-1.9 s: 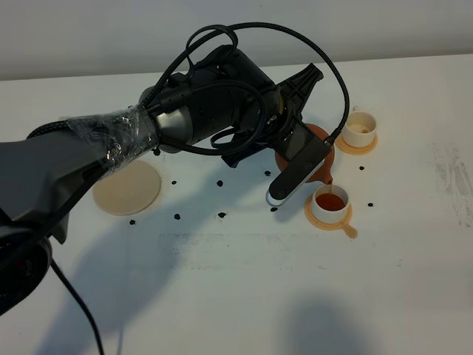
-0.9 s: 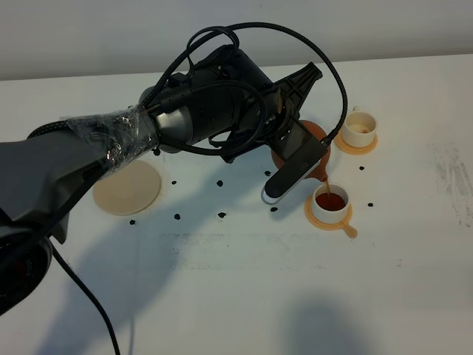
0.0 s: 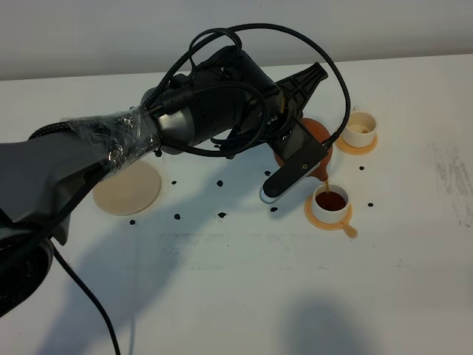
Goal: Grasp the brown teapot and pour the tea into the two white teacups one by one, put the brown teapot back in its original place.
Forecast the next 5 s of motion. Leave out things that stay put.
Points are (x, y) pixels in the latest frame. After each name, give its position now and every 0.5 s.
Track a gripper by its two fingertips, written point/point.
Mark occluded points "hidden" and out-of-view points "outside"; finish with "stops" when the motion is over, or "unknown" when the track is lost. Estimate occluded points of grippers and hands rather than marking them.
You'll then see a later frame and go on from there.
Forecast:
brown teapot: (302, 147) (302, 147) (306, 147) (307, 146) (308, 150) (308, 156) (308, 163) (306, 174) (304, 184) (291, 212) (284, 222)
black robot gripper: (277, 124)/(281, 117) (278, 123)/(282, 116) (282, 122)/(285, 115) (284, 121)/(287, 115) (282, 126)/(286, 120) (279, 137)/(282, 130) (275, 148)/(279, 141) (271, 166)/(274, 159) (267, 184)/(269, 176) (254, 215)/(255, 207) (248, 227)/(249, 219)

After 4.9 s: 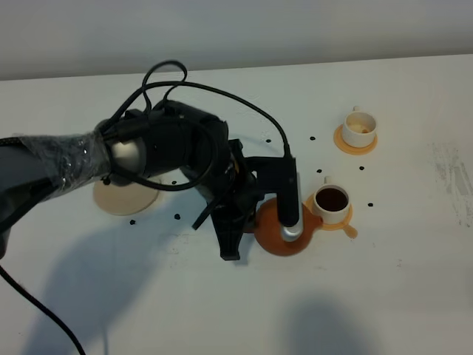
brown teapot: (283, 226) (286, 210) (292, 181) (298, 147) (305, 124) (305, 116) (308, 113) (315, 115) (315, 111) (315, 107) (317, 108)
black robot gripper: (248, 231)/(248, 223) (250, 215)/(251, 207) (257, 186)/(257, 178) (264, 154)/(263, 147) (273, 131)/(272, 123) (275, 122)/(273, 115) (277, 118)/(276, 110) (285, 116)/(284, 109) (285, 112)/(284, 105) (286, 110)/(285, 103) (288, 110)/(287, 103)

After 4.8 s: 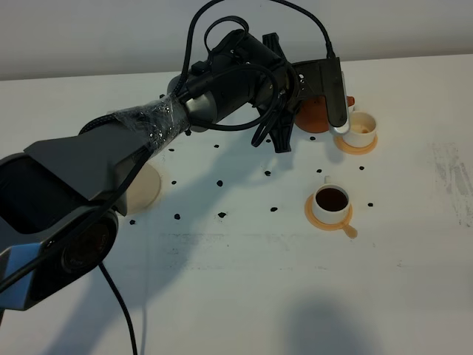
brown teapot: (316, 106) (318, 110) (319, 110) (321, 104) (322, 102) (323, 100) (324, 97) (326, 95) (328, 94) (328, 90) (330, 87)
black robot gripper: (287, 109)/(286, 102) (289, 111)/(288, 104) (290, 110)/(290, 103) (292, 103)/(292, 96) (292, 99)/(293, 91) (294, 95)/(295, 88) (295, 90)/(297, 83) (298, 87)/(300, 80) (301, 84)/(302, 77) (302, 79)/(304, 72) (304, 76)/(306, 69)

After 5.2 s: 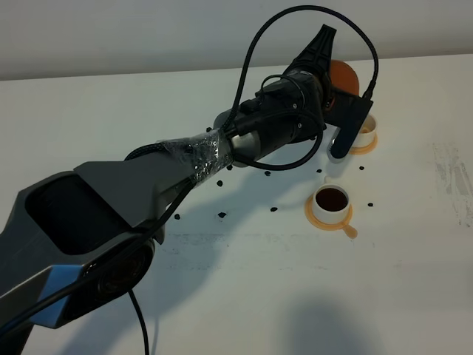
brown teapot: (334, 87) (333, 84) (331, 82) (330, 80) (330, 79) (330, 80) (334, 77) (334, 75) (335, 74) stops
black robot gripper: (308, 75)/(310, 67) (308, 71)/(310, 64) (307, 69)/(309, 61) (306, 66)/(308, 59) (306, 65)/(308, 58) (307, 65)/(309, 58) (310, 62)/(313, 55) (311, 59)/(314, 52) (312, 57)/(315, 50) (313, 55)/(317, 49) (315, 53)/(318, 47)

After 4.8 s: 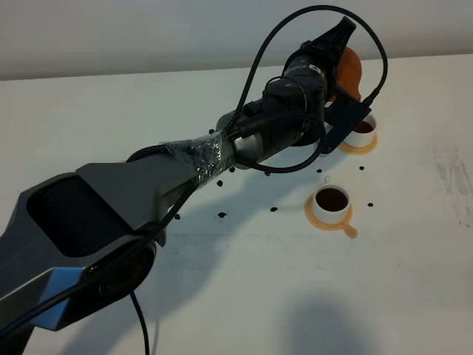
brown teapot: (337, 72) (338, 69) (339, 67) (339, 66) (340, 67) (340, 69) (318, 82) (296, 119) (292, 138) (290, 150) (272, 119)
black robot gripper: (314, 54)/(318, 48) (315, 52)/(319, 46) (317, 49)/(321, 43) (317, 49)/(321, 43) (317, 49)/(321, 44) (316, 52)/(320, 45) (290, 78)/(292, 70) (270, 131)/(266, 124) (267, 155)/(262, 149) (267, 168)/(261, 162) (247, 140)/(241, 134)

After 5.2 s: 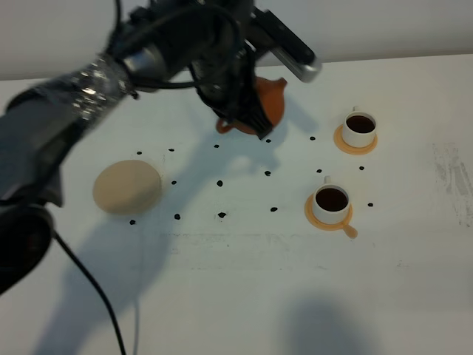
brown teapot: (255, 106) (177, 126) (113, 162) (118, 176) (118, 181) (114, 179) stops
black robot gripper: (229, 128)/(222, 122) (157, 154)/(149, 149) (95, 195)/(86, 192) (100, 206)/(92, 202) (100, 209)/(92, 206) (96, 207)/(88, 204) (96, 208)/(88, 205) (98, 210)/(89, 207) (105, 211)/(84, 205) (106, 195)/(77, 189) outside

